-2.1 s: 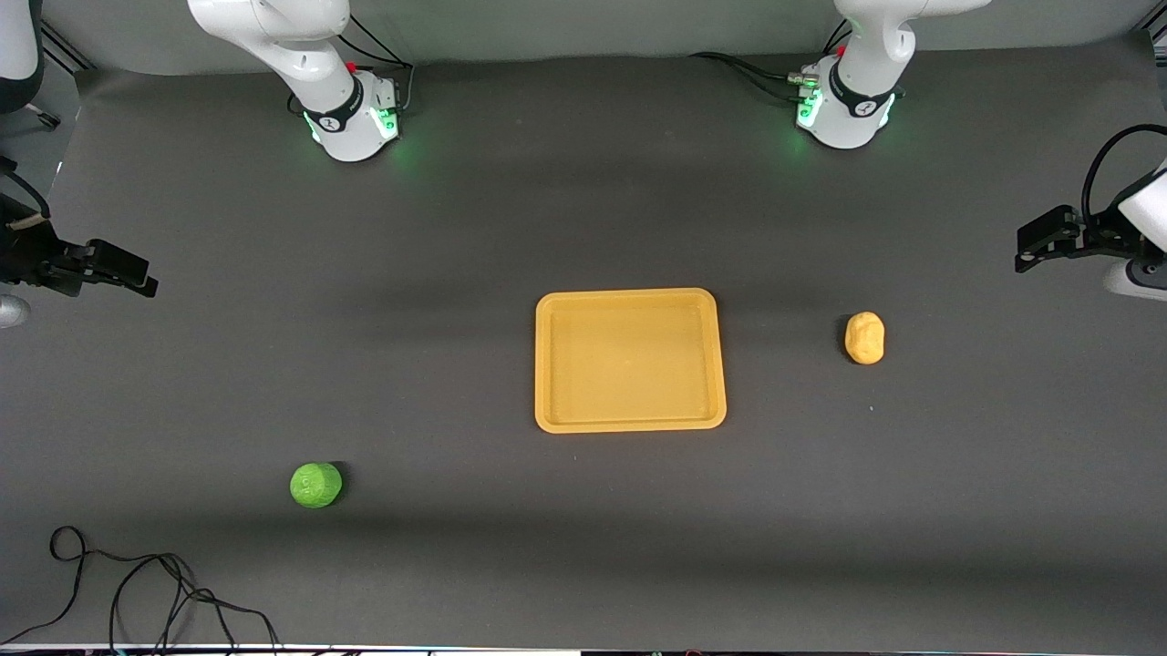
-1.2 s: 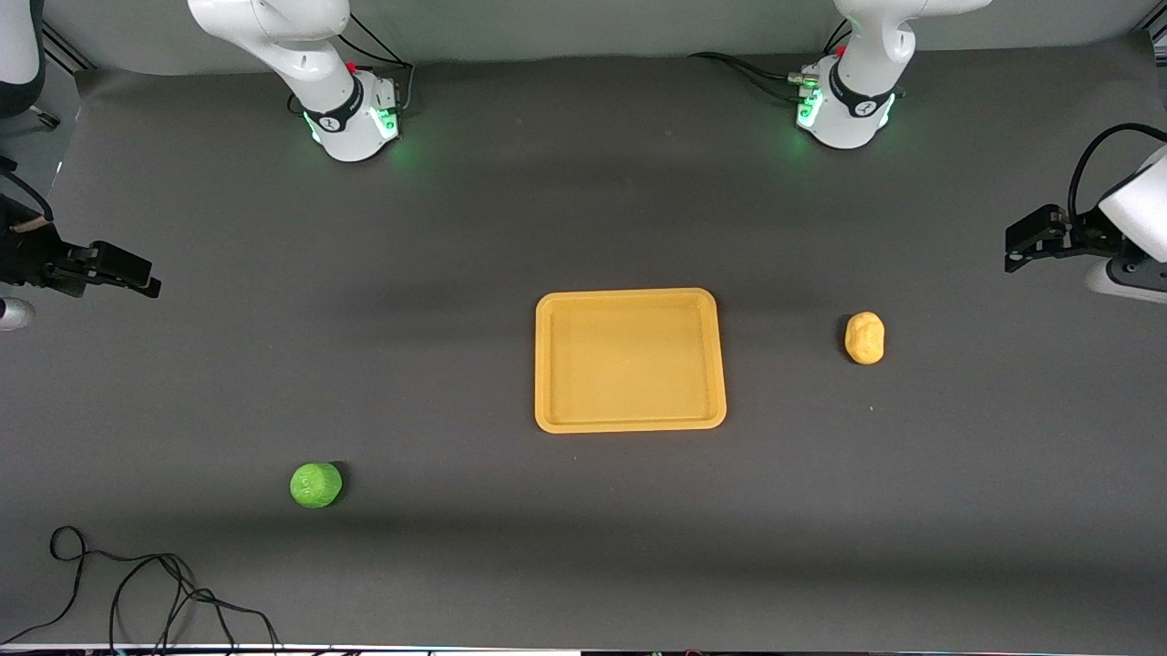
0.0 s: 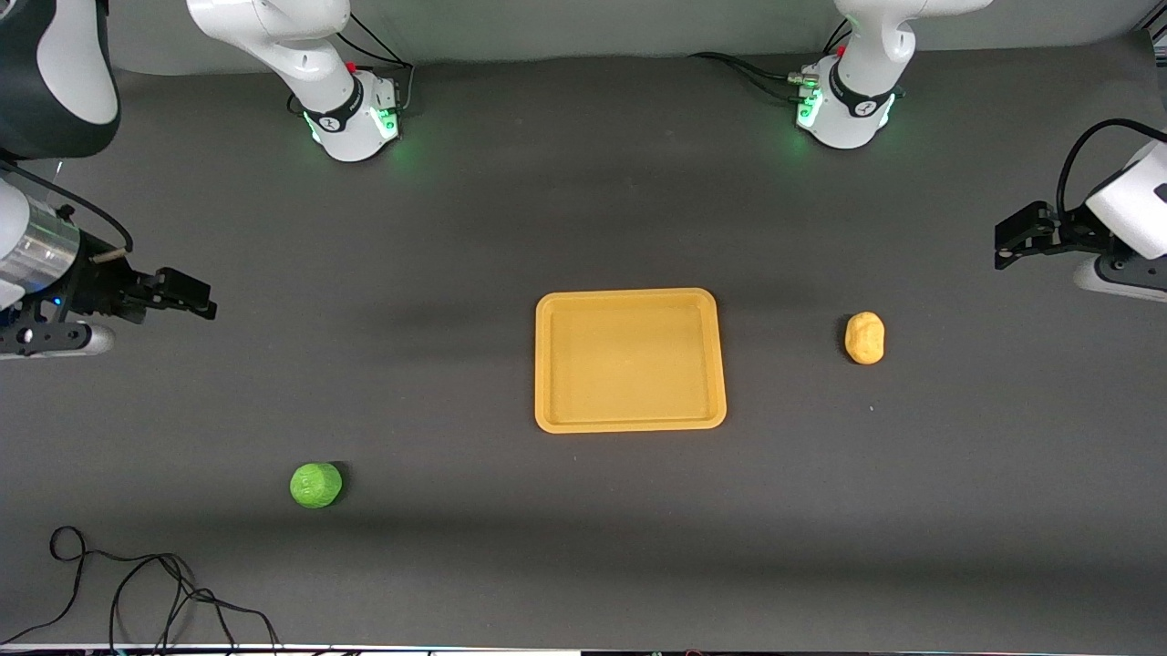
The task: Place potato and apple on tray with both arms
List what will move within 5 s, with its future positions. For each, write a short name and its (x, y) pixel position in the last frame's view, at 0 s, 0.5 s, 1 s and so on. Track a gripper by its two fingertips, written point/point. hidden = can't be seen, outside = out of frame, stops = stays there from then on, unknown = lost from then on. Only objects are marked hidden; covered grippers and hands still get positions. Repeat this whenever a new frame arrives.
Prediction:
green apple: (315, 485) (315, 485) (315, 485) (315, 485) (315, 485) (315, 485) (315, 485) (315, 485) (315, 485) (315, 485) (284, 468)
robot's left gripper: (1001, 262)/(1085, 275) (998, 262)/(1082, 275) (1013, 267)/(1099, 277) (1012, 270)/(1097, 281) (1019, 277)/(1104, 287) (1013, 277)/(1097, 288) (1009, 286)/(1094, 297) (1016, 286)/(1103, 298) stops
robot's right gripper: (146, 317)/(211, 313) (129, 379)/(196, 377) (160, 423)/(223, 421) (208, 462)/(265, 462) (252, 483)/(303, 483) (287, 487)/(336, 486) (295, 485)/(342, 484) (296, 483)/(343, 482) (298, 484)/(340, 483) (301, 485)/(336, 484) (280, 478)/(316, 476)

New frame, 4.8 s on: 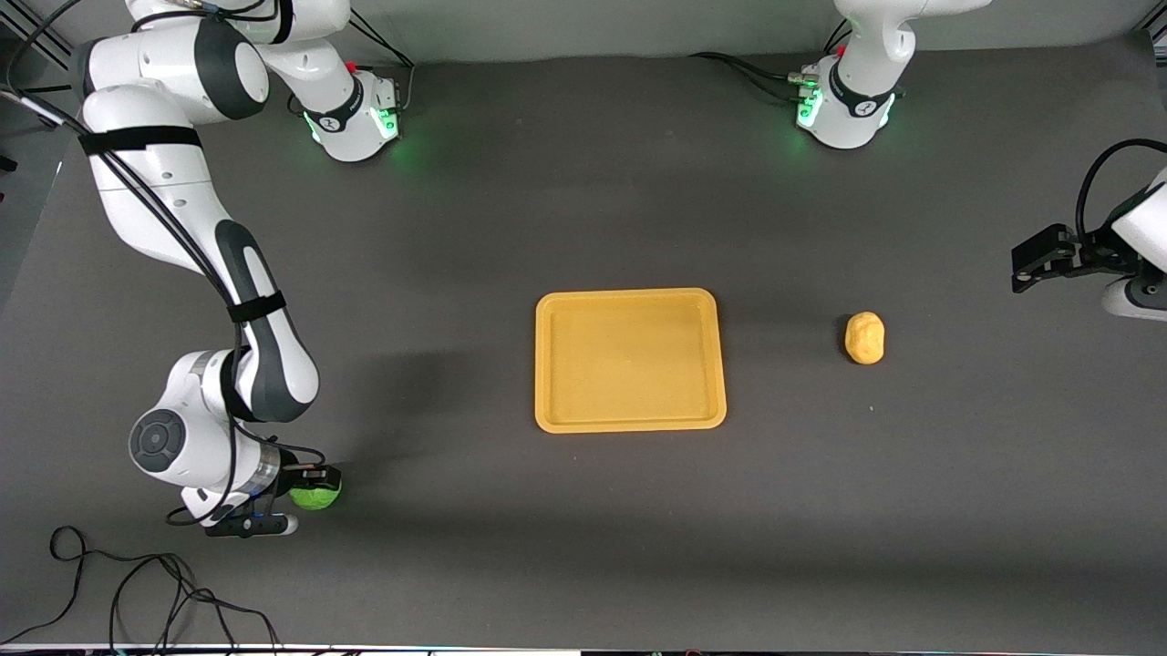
green apple: (314, 487) (249, 438) (200, 353) (276, 331) (323, 317) stops
yellow potato: (864, 337) (864, 337) (864, 337) (864, 337) (864, 337) (864, 337) (867, 338) (866, 340) (833, 360) (715, 363) (691, 365)
robot's left gripper: (1019, 286)/(1107, 296) (1021, 297)/(1107, 306) (1014, 304)/(1095, 310) (1012, 301)/(1090, 306) (941, 318)/(1003, 324) (882, 319)/(929, 327) (853, 333)/(897, 340) (844, 332)/(883, 339) (832, 352)/(860, 354) (680, 366)/(709, 366) (674, 364)/(708, 362)
robot's right gripper: (299, 486)/(333, 485) (232, 436)/(274, 433) (181, 348)/(227, 344) (294, 308)/(338, 308) (305, 315)/(348, 315) stops

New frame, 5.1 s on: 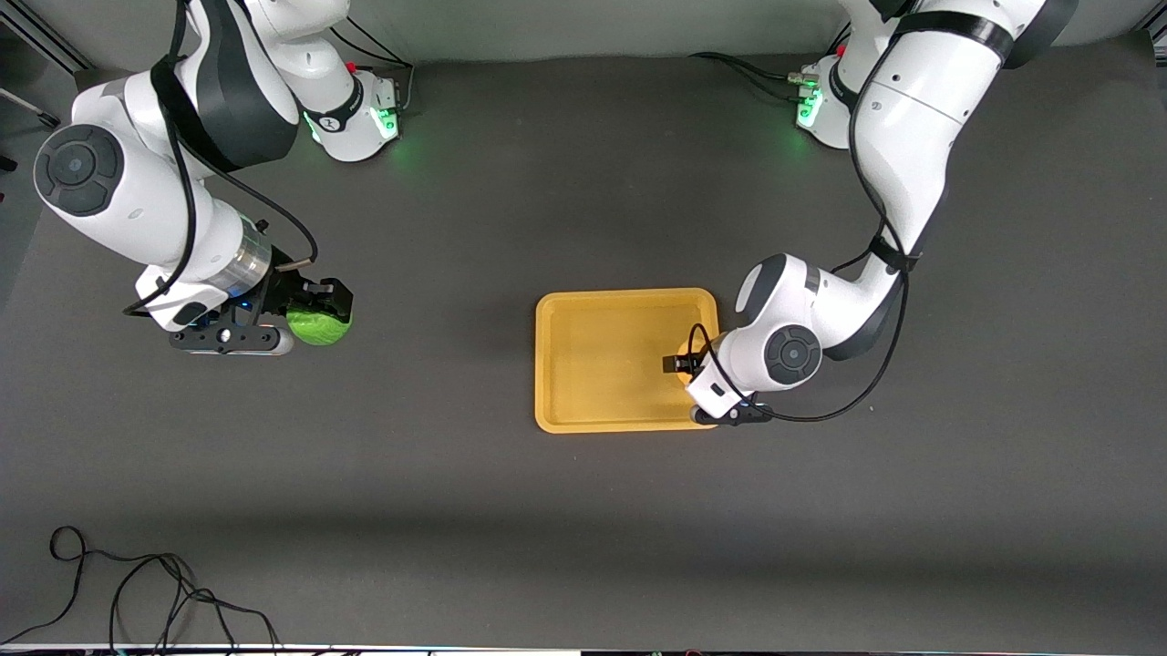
green apple: (319, 319) (343, 318) (430, 320) (558, 327) (611, 343) (614, 356) stops
robot's left gripper: (672, 365)/(716, 363) (739, 376)/(793, 373) (873, 348)/(942, 349) (940, 307)/(1017, 309) (993, 265)/(1073, 271) (993, 230)/(1074, 236) (1011, 269)/(1092, 275) (1010, 277)/(1091, 285) stops
robot's right gripper: (302, 316)/(345, 317) (303, 317)/(346, 318) (430, 307)/(474, 314) (568, 307)/(608, 317) (597, 345)/(632, 353) (593, 349)/(627, 357) (597, 356)/(630, 363) (593, 353)/(636, 365) (600, 333)/(650, 349) (473, 277)/(536, 296) (266, 285)/(333, 301)

